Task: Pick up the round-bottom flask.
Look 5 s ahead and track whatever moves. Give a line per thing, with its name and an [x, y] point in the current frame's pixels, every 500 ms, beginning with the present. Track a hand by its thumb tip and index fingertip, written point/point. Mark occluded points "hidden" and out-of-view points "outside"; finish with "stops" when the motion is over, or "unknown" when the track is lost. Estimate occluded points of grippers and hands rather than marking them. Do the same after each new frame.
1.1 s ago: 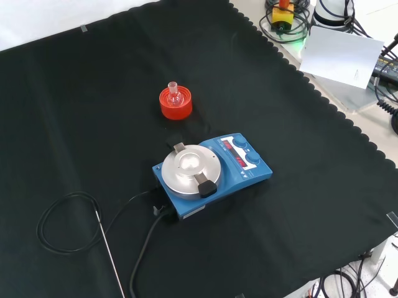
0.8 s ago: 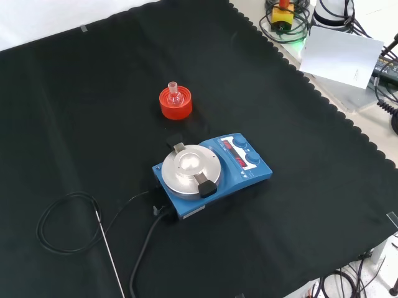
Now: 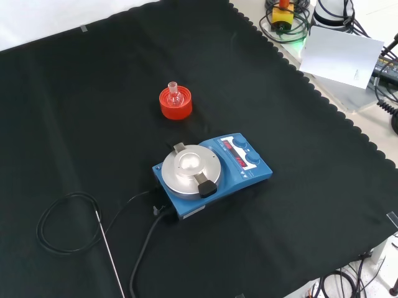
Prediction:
white five-fingered robot hand: outside outside [173, 7]/[145, 2] [167, 34]/[136, 29] [166, 44]/[133, 38] [177, 73]/[145, 70] [183, 76]/[152, 75] [186, 81]/[155, 80] [184, 87]/[156, 87] [182, 91]/[156, 91] [182, 91]/[160, 91]

